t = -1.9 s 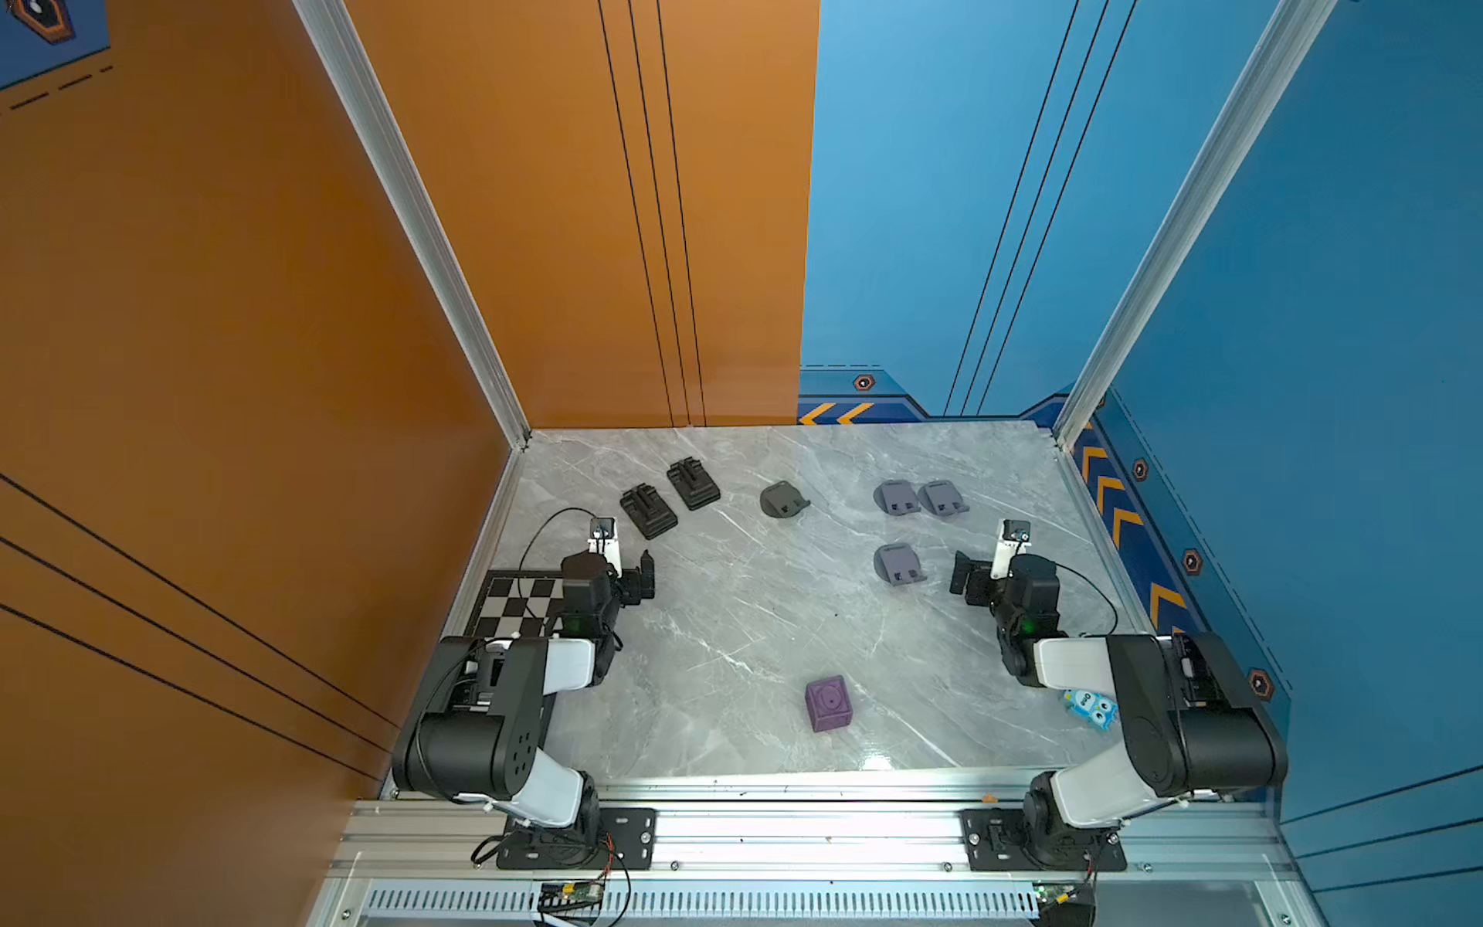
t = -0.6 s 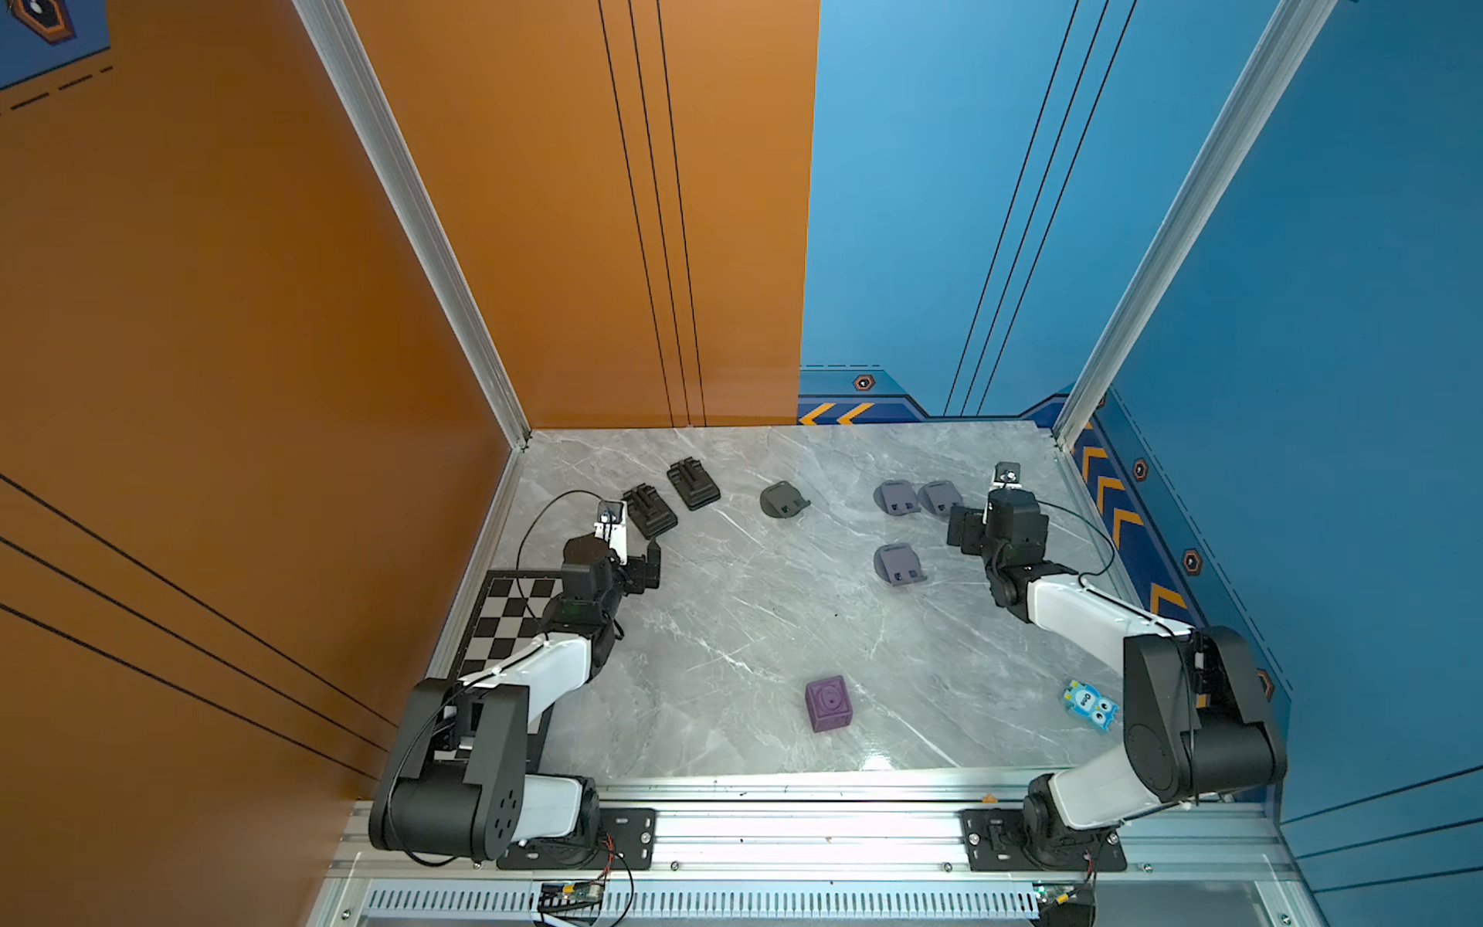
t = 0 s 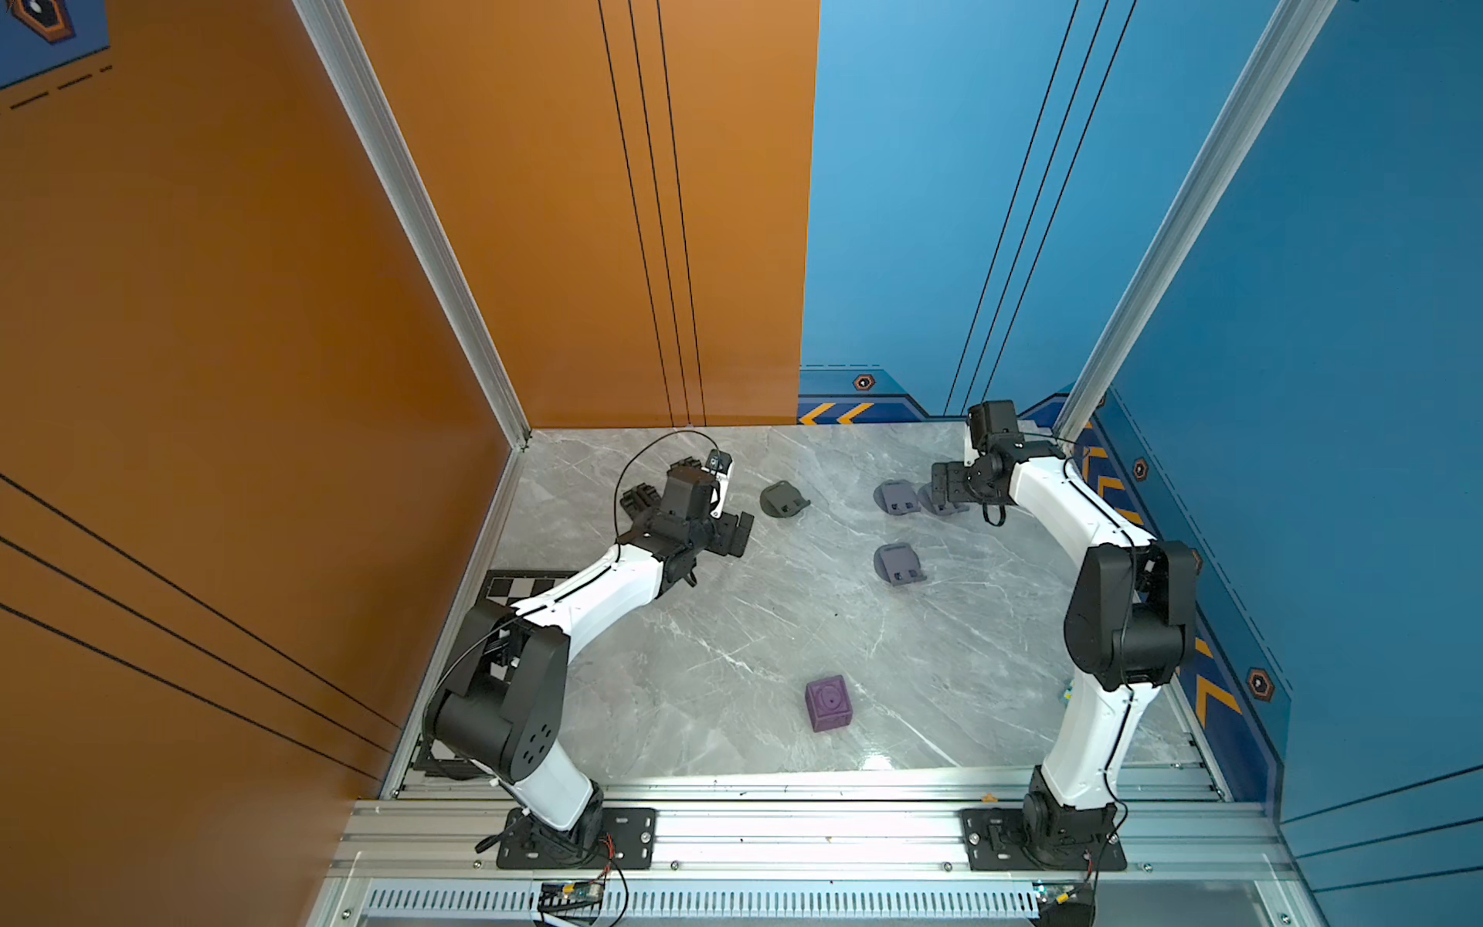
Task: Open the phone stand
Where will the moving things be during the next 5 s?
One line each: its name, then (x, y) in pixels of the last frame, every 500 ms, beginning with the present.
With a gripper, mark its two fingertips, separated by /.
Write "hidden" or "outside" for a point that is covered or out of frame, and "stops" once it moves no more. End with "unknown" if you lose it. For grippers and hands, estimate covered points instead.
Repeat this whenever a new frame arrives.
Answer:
gray-purple folding phone stand: (943, 498) (943, 498) (943, 498) (943, 498) (943, 498) (942, 496) (927, 489) (883, 503) (839, 516) (829, 511) (822, 503)
robot's left gripper: (693, 502)/(745, 519) (759, 498)/(809, 514) (770, 495)/(819, 510) (770, 503)/(819, 517) (771, 504)/(820, 517) (772, 500)/(822, 509) (772, 494)/(822, 493) (789, 508)/(831, 508) (788, 521)/(819, 515) stops
robot's right gripper: (939, 491)/(994, 491) (931, 526)/(976, 526) (923, 509)/(969, 507) (931, 502)/(971, 502) (933, 505)/(965, 505) (935, 509)/(964, 509) (920, 490)/(951, 491) (838, 521)/(869, 518) (832, 531)/(863, 532) (819, 520)/(850, 521) (813, 521)/(845, 521)

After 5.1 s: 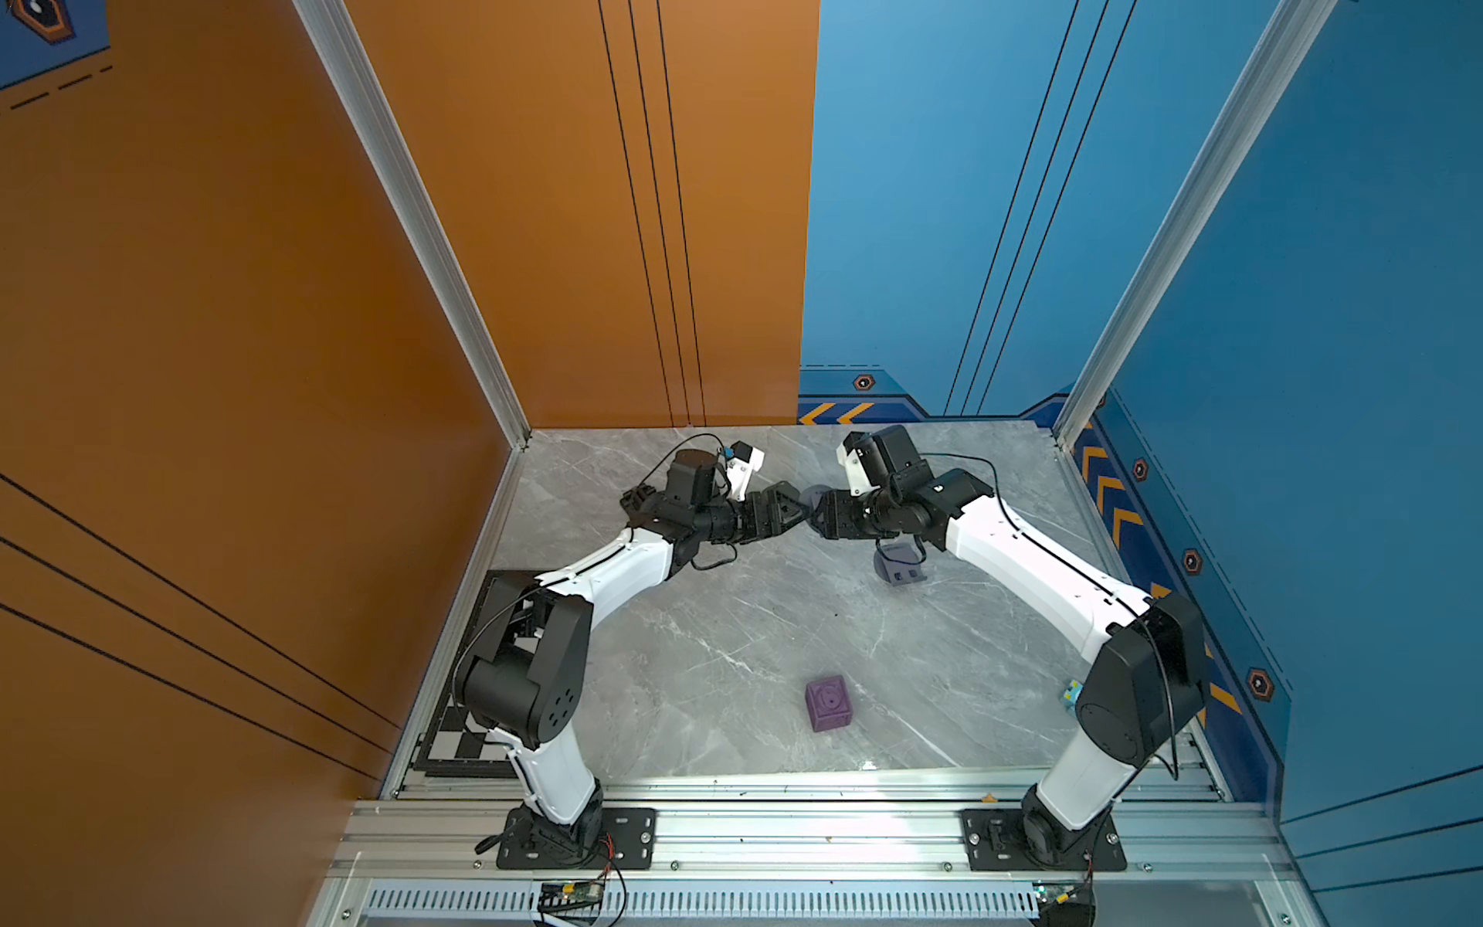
gray-purple folding phone stand: (820, 503) (803, 505) (792, 501) (785, 510) (783, 512) (785, 512) (783, 513) (779, 516) (771, 515) (757, 501) (743, 486)
robot's left gripper: (785, 520)/(810, 513) (783, 513)/(802, 505) (791, 500)/(793, 499) (778, 506)/(780, 506) (778, 511)/(780, 510) (770, 508)/(773, 508) (768, 506)/(771, 506) (760, 514)/(762, 513) (750, 512)/(752, 511) (738, 505)/(740, 503) (725, 486)/(727, 485)
robot's right gripper: (812, 522)/(843, 521) (793, 521)/(824, 520) (783, 515)/(813, 515) (781, 515)/(810, 516) (785, 516)/(813, 518) (771, 504)/(808, 507) (766, 494)/(793, 500) (762, 499)/(787, 503) (766, 491)/(796, 486) (771, 487)/(818, 482) (760, 489)/(808, 490)

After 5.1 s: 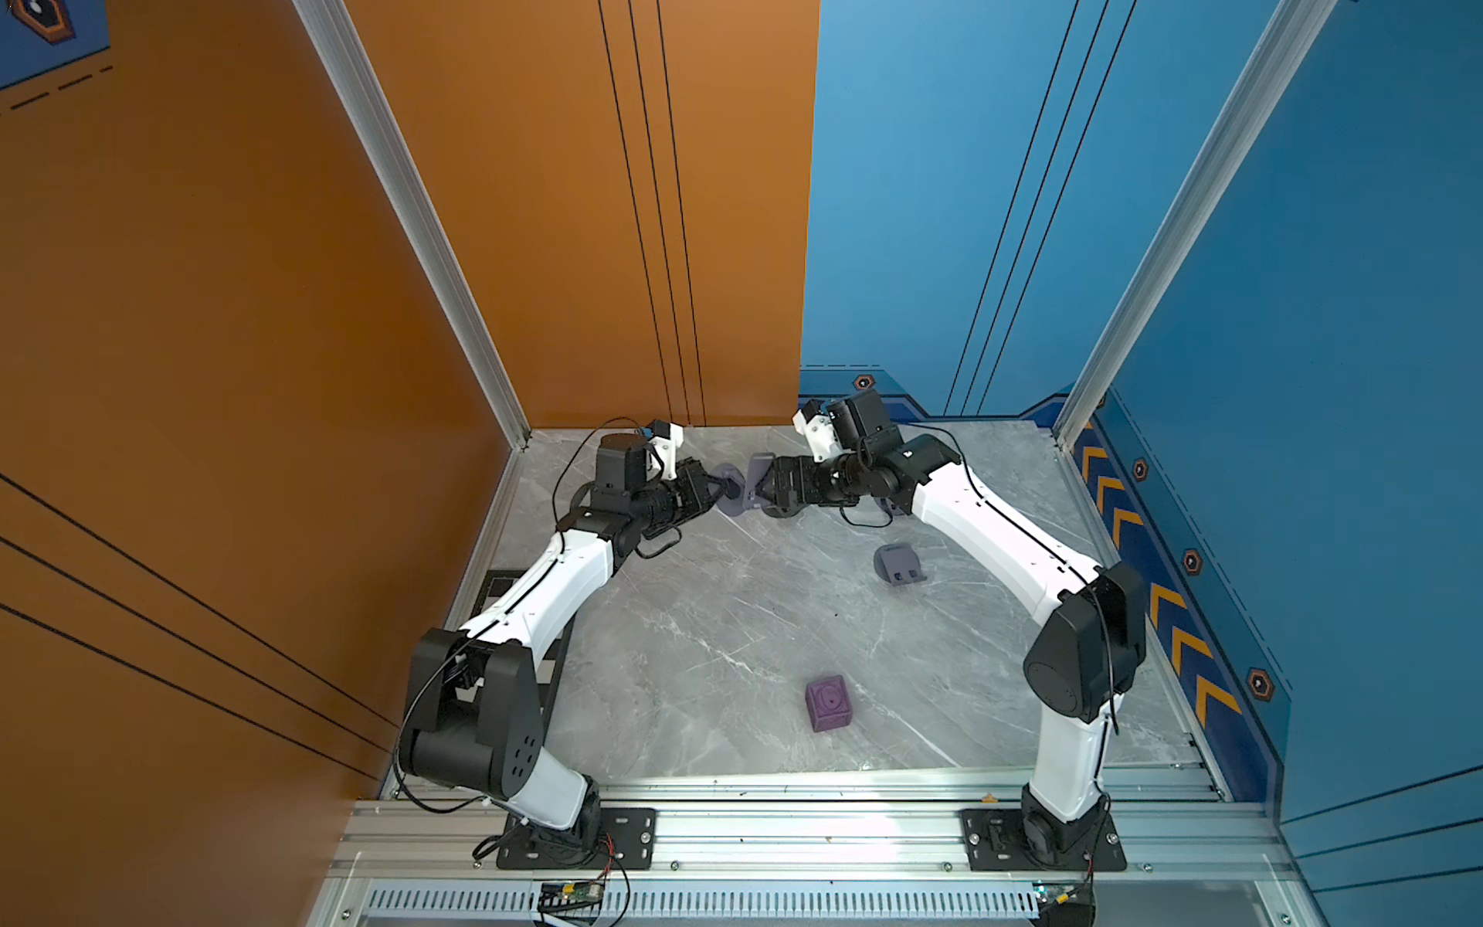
gray-purple folding phone stand: (741, 484) (739, 484) (739, 484) (739, 484) (745, 485) (786, 481) (867, 468) (934, 467) (961, 481) stops
robot's left gripper: (725, 486)/(727, 485) (721, 485)/(724, 484) (722, 485)/(724, 483) (723, 484)/(725, 482) (723, 484)/(726, 482) (689, 485)/(726, 463) (714, 490)/(753, 471) (787, 504)/(828, 490) (822, 502)/(864, 488) stops
robot's right gripper: (758, 490)/(805, 492) (743, 479)/(787, 482) (735, 478)/(775, 481) (733, 477)/(763, 479) (735, 477)/(760, 479) (773, 475)/(799, 479) (872, 453)/(901, 458) (931, 459)/(960, 461) (951, 477)/(980, 478) (946, 476)/(991, 478) (944, 464)/(995, 468)

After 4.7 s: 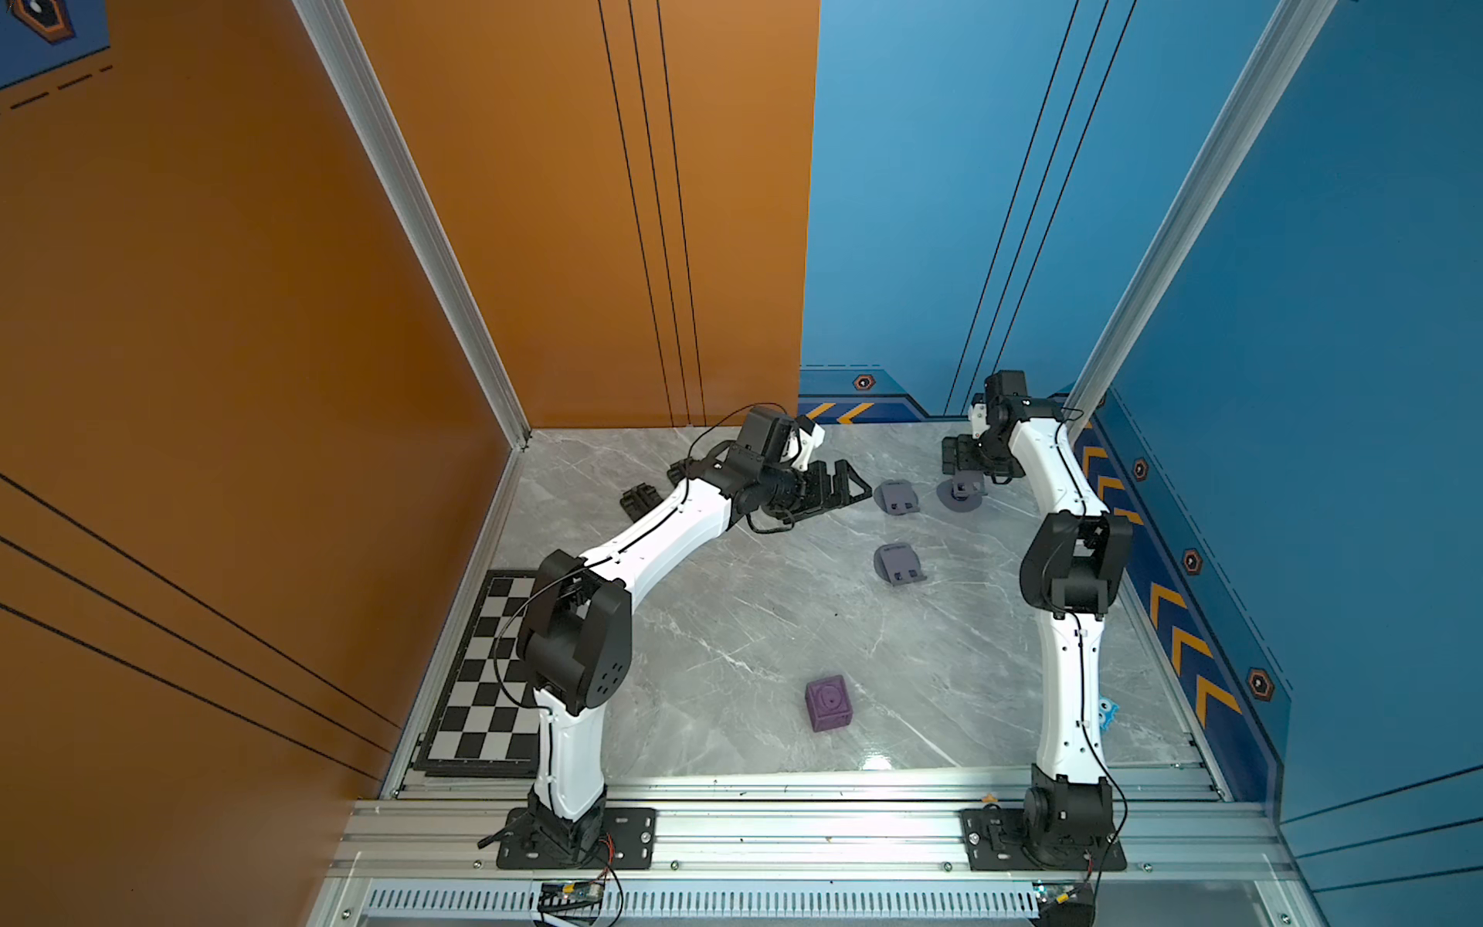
gray-purple folding phone stand: (899, 563) (899, 563) (899, 563) (899, 563) (899, 563) (896, 560) (873, 525) (833, 498) (798, 497) (785, 496) (776, 494)
robot's left gripper: (829, 507)/(871, 493) (815, 523)/(859, 512) (786, 566)/(832, 563) (772, 593)/(819, 592) (774, 592)/(820, 591) (779, 584)/(825, 583) (761, 545)/(803, 535) (762, 526)/(789, 516) (756, 516)/(781, 507) (752, 512)/(775, 503) (766, 503)/(769, 502)
robot's right gripper: (945, 469)/(994, 471) (940, 457)/(993, 461) (888, 544)/(941, 540) (877, 564)/(929, 556) (883, 577)/(927, 572) (889, 580)/(918, 577) (870, 549)/(899, 546) (824, 518)/(852, 517) (793, 521)/(821, 520) (775, 520)/(802, 517) (769, 519)/(797, 516)

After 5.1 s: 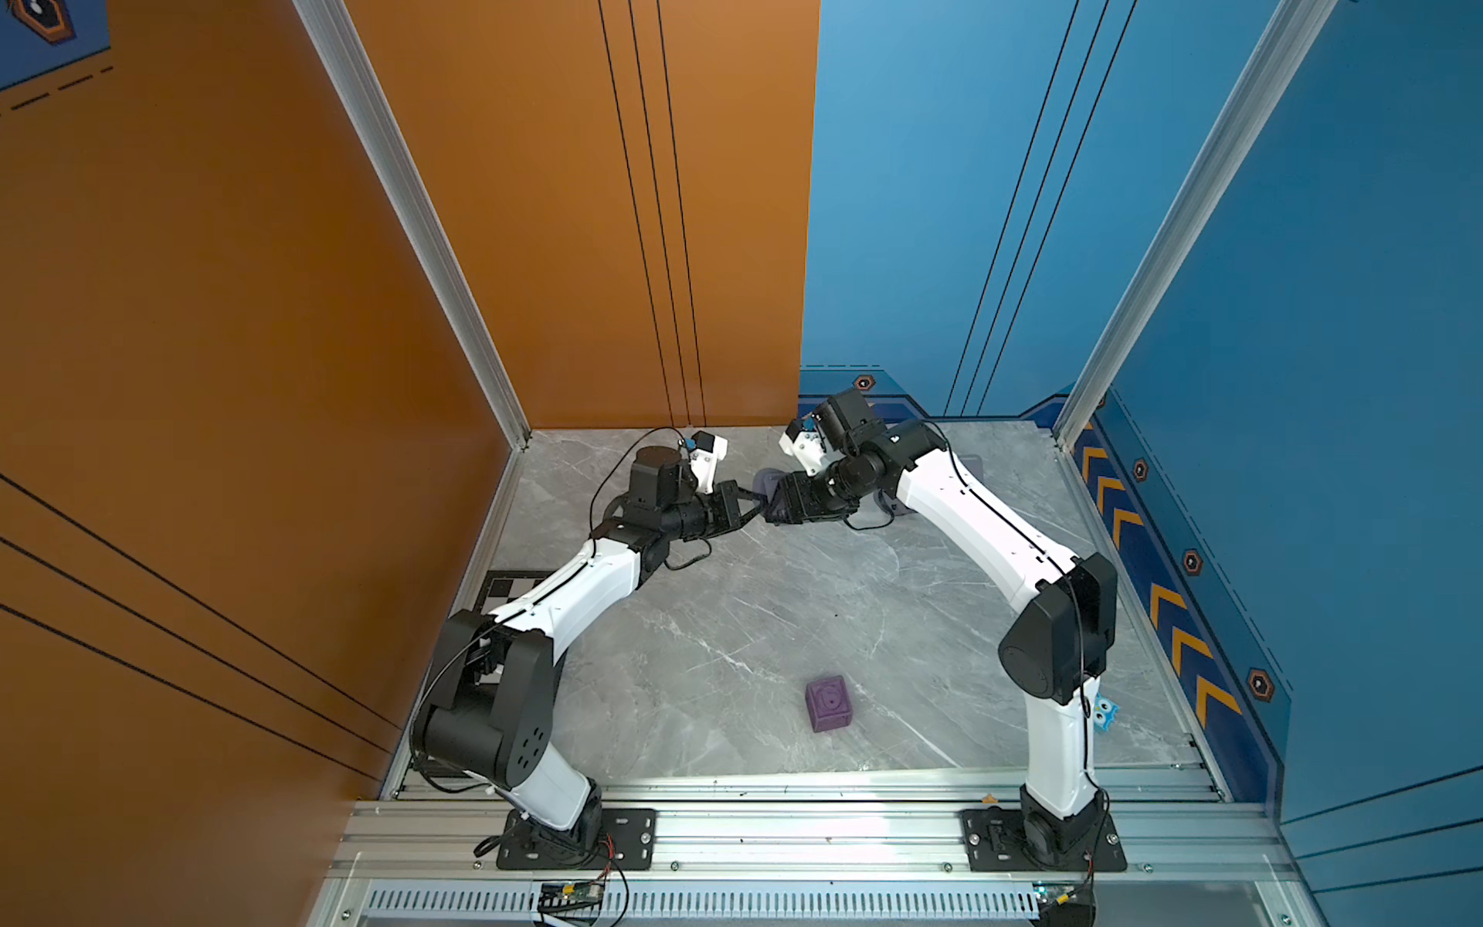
robot's left gripper: (766, 502)/(767, 501) (760, 510)/(761, 509) (758, 519)/(759, 519) (758, 523)/(759, 523) (752, 518)/(752, 518) (741, 522)/(742, 522) (739, 523)/(740, 523) (738, 524)/(739, 523) (743, 520)/(744, 520) (751, 514)/(752, 514) (756, 515)/(757, 514)
robot's right gripper: (767, 518)/(795, 516) (766, 522)/(794, 519) (770, 529)/(798, 526) (772, 532)/(800, 528) (764, 529)/(792, 526) (750, 509)/(792, 507) (738, 514)/(776, 511) (738, 511)/(764, 510) (743, 508)/(772, 501) (751, 498)/(782, 489) (756, 496)/(787, 487)

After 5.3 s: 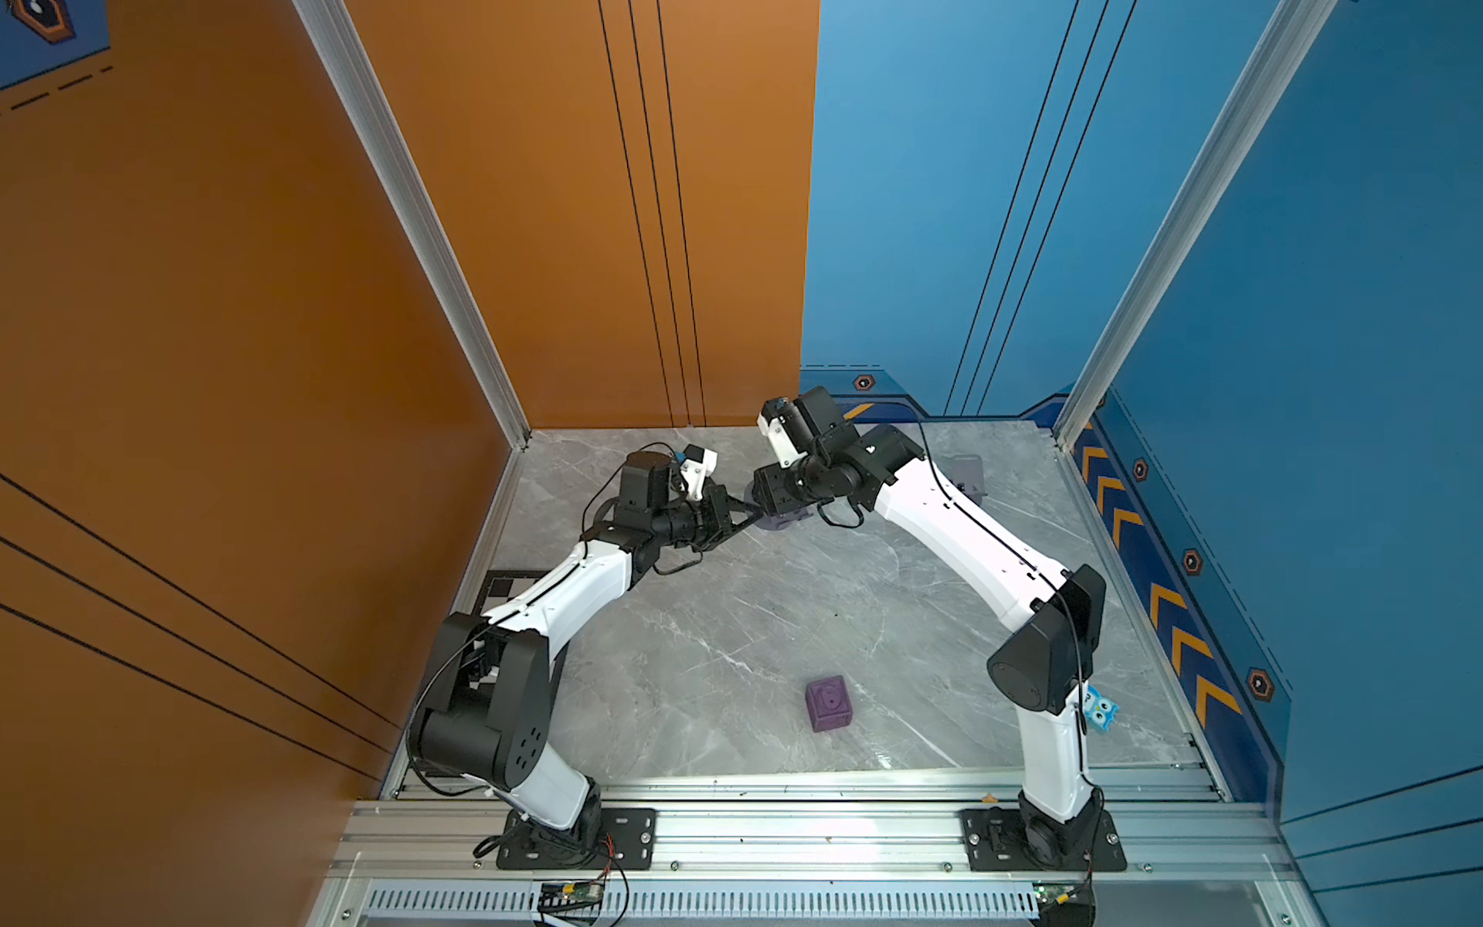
gray-purple folding phone stand: (776, 503) (772, 496) (777, 501) (783, 506) (791, 508) (805, 501) (820, 494) (871, 499) (941, 508) (958, 523) (976, 538)
robot's left gripper: (756, 514)/(756, 513) (749, 509)/(750, 508) (750, 512)/(751, 511) (749, 513)/(750, 512) (677, 539)/(678, 538) (698, 524)/(729, 495) (745, 507)/(773, 483) (770, 508)/(798, 486) (804, 512)/(832, 491) (828, 518)/(856, 495) (839, 528)/(869, 504)
robot's right gripper: (755, 496)/(787, 485) (750, 490)/(782, 478) (753, 494)/(786, 482) (758, 517)/(791, 502) (781, 482)/(816, 468) (795, 475)/(828, 467) (810, 473)/(842, 469) (868, 480)/(900, 481) (929, 491)/(961, 493) (954, 509)/(986, 509) (964, 522)/(994, 522)

